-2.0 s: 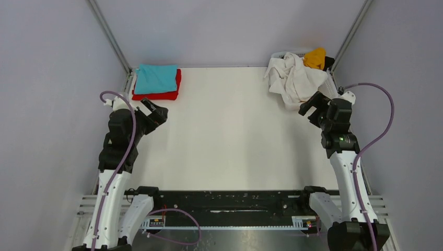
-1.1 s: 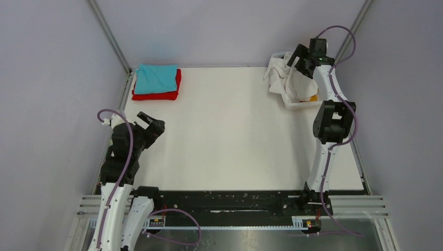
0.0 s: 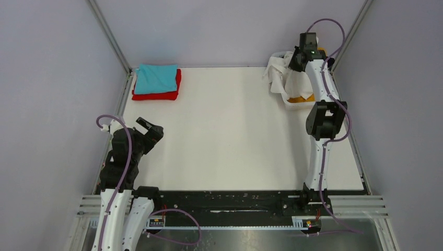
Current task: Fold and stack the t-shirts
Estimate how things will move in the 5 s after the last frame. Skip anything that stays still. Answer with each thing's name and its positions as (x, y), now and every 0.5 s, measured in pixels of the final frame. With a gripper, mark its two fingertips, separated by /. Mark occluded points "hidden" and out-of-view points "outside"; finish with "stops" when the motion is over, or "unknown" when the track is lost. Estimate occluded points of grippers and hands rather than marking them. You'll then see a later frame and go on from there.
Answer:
white t-shirt: (290, 76) (273, 77) (235, 124) (226, 135) (226, 135) (226, 135) (230, 152) (234, 158) stops
left gripper: (138, 119)/(134, 128) (139, 119)/(134, 128) (139, 120)/(134, 129) (164, 119)/(156, 126) (186, 129)/(179, 136) (199, 148)/(196, 151) (199, 139)/(197, 142) (193, 147)/(191, 150) (191, 151)/(189, 154) stops
right gripper: (291, 67)/(293, 69) (275, 57)/(281, 61) (258, 118)/(271, 120) (262, 141)/(277, 145) (247, 132)/(261, 133) (229, 129)/(242, 128) (232, 157)/(246, 157) (213, 123)/(225, 123) (204, 123)/(215, 121) (215, 122)/(225, 121) (226, 123)/(230, 122)

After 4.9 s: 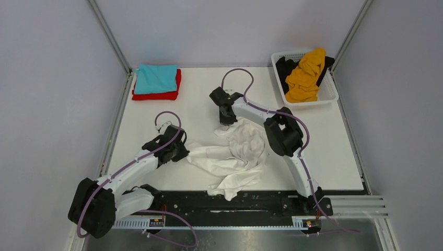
white t-shirt: (233, 156) (228, 141) (220, 107) (239, 141) (236, 162) (227, 157) (228, 155) (232, 146) (230, 132) stops
left gripper: (189, 151)/(187, 154) (164, 131)/(161, 134) (110, 108)/(107, 109) (88, 125)/(86, 127) (166, 124)/(162, 128) (177, 117)/(159, 130) (191, 140)/(170, 152) (196, 136)/(175, 148) (195, 136)/(174, 149) (175, 143)/(155, 160) (164, 147)/(149, 162)
right gripper: (224, 124)/(228, 123) (257, 108)/(261, 108) (317, 84)/(319, 86) (356, 87)/(359, 88) (270, 101)/(274, 103) (250, 106)/(264, 108) (256, 159)/(272, 160) (242, 131)/(259, 133) (243, 107)/(260, 109) (260, 125)/(275, 129) (268, 135)/(282, 139)

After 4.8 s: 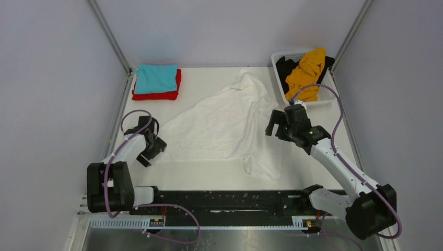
white t-shirt: (228, 129) (228, 129) (228, 129) (228, 129) (228, 129) (227, 125) (224, 120) (224, 123) (258, 147) (225, 157) (227, 159)
left gripper: (165, 146)/(146, 165) (163, 147)/(153, 159) (161, 148)/(158, 155) (161, 148)/(158, 154) (161, 149)/(159, 155) (157, 139)/(155, 144) (151, 126)/(149, 130) (132, 104)/(130, 107) (112, 113)/(109, 114) (140, 101)/(138, 105) (158, 114)/(156, 117)
right gripper: (268, 135)/(282, 139) (268, 135)/(282, 139) (268, 140)/(282, 144) (268, 168)/(282, 170) (267, 177)/(276, 178) (269, 159)/(275, 160) (279, 134)/(282, 136) (332, 86)/(334, 89) (386, 90)/(390, 89) (321, 81)/(323, 83) (274, 103)/(277, 105)

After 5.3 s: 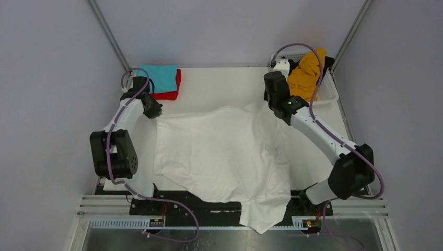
white t-shirt: (228, 157) (228, 155) (228, 155) (228, 155) (228, 155) (228, 154) (228, 153) (227, 148) stops
left gripper: (162, 111)/(160, 114) (168, 94)/(149, 112) (175, 106)/(153, 125) (179, 119)/(158, 134) (179, 121)/(159, 137) (179, 122)/(158, 137) (184, 117)/(163, 132) (186, 110)/(166, 123) (192, 115)/(171, 127) (200, 137)/(177, 148) (193, 154)/(168, 167)
right gripper: (266, 99)/(269, 101) (251, 86)/(262, 89) (245, 104)/(259, 104) (240, 113)/(255, 115) (231, 94)/(245, 99) (226, 80)/(240, 87) (243, 108)/(257, 112) (249, 111)/(264, 115) (252, 114)/(267, 118) (255, 129)/(270, 135) (255, 128)/(270, 134)

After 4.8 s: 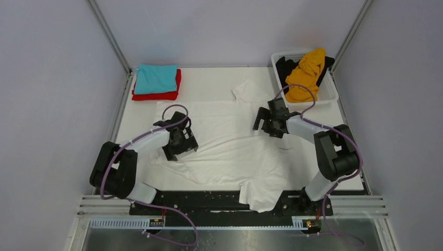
left gripper: (197, 148)/(173, 160) (186, 162)/(161, 177) (180, 164)/(156, 184) (186, 149)/(164, 162) (183, 157)/(170, 163) (177, 162)/(171, 165) (174, 163)/(170, 165) (173, 161)/(170, 162) (170, 165)/(161, 170) (175, 147)/(153, 160) (181, 134)/(155, 150)
right gripper: (255, 129)/(270, 135) (255, 127)/(270, 134) (256, 126)/(271, 134) (258, 129)/(273, 135) (246, 125)/(260, 128) (217, 126)/(232, 127) (193, 126)/(208, 127) (192, 119)/(208, 124) (198, 113)/(213, 119) (200, 111)/(215, 117) (223, 116)/(239, 118)

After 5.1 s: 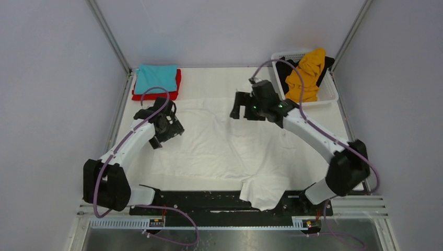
left gripper: (182, 132)/(156, 148) (171, 158)/(150, 177) (166, 166)/(154, 181) (165, 167)/(157, 176) (164, 166)/(160, 170) (164, 167)/(159, 170) (161, 168)/(157, 172) (162, 164)/(159, 168) (165, 152)/(161, 156) (167, 141)/(163, 146) (168, 134)/(164, 137)
right gripper: (233, 117)/(249, 119) (265, 145)/(279, 150) (265, 147)/(279, 151) (264, 158)/(278, 160) (262, 181)/(276, 179) (256, 204)/(267, 206) (265, 204)/(270, 205) (267, 194)/(271, 194) (269, 170)/(273, 170) (269, 149)/(272, 148) (267, 135)/(271, 135)

